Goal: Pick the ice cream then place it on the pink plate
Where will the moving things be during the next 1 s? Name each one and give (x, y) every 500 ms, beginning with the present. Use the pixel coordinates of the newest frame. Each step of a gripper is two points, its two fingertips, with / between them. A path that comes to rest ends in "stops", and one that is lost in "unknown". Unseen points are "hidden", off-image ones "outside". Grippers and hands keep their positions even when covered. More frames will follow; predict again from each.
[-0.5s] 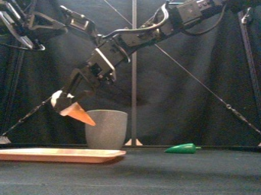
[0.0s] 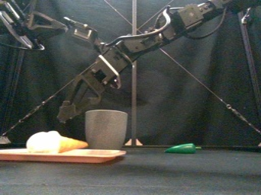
toy ice cream cone: (53, 143) (60, 143) (59, 143)
right gripper: (61, 122)/(65, 120) (125, 32)/(124, 47) (188, 13)/(189, 15)

